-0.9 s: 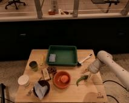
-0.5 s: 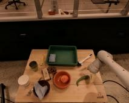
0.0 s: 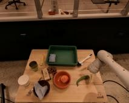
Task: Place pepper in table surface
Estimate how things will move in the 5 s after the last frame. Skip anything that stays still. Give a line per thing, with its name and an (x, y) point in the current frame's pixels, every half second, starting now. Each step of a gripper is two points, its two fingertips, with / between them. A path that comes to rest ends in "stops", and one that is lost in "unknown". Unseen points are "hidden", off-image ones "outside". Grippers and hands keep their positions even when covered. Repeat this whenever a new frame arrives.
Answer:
robot's right gripper: (90, 84)/(82, 72) (90, 83)/(82, 72) (90, 83)/(82, 71) (90, 82)/(82, 71) (90, 81)/(81, 70) stops

